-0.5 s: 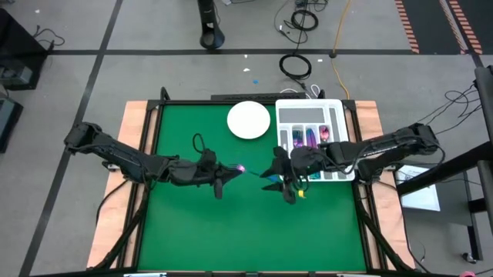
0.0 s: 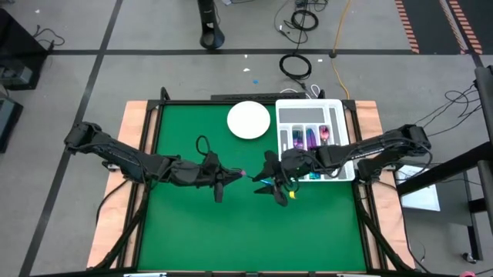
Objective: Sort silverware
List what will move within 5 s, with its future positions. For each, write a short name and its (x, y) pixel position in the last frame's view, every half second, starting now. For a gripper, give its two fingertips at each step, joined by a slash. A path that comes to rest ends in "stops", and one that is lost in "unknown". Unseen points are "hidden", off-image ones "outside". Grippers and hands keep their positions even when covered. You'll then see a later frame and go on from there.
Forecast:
iridescent fork: (250, 177) (250, 178) (250, 179) (261, 170) (291, 148) (296, 143) (298, 145) (298, 150) (298, 155) stops
robot's left gripper: (242, 175)/(242, 175) (241, 176)/(241, 176) (241, 178)/(241, 178) (239, 172)/(241, 176) (233, 177)/(235, 185) (225, 172)/(229, 180) (226, 170)/(230, 179) (226, 170)/(230, 179) (227, 171)/(230, 179) (228, 170)/(232, 179) (234, 169)/(237, 179)
robot's right gripper: (254, 191)/(252, 181) (253, 187)/(252, 178) (249, 184)/(248, 178) (250, 179)/(250, 179) (278, 150)/(278, 150) (293, 143)/(293, 143) (296, 147)/(296, 147) (298, 151)/(298, 151) (296, 150)/(300, 150) (295, 142)/(299, 141) (294, 136)/(297, 132)

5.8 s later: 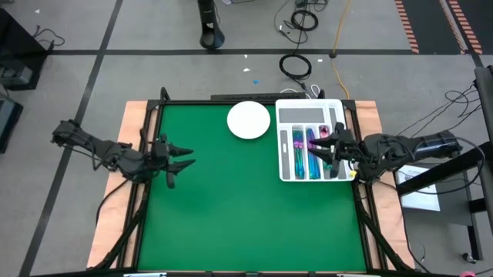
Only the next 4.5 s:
robot's left gripper: (194, 151)/(196, 160) (195, 159)/(197, 166) (197, 163)/(198, 170) stops
robot's right gripper: (308, 149)/(309, 142) (306, 158)/(307, 152) (311, 172)/(309, 165) (308, 178)/(307, 171) stops

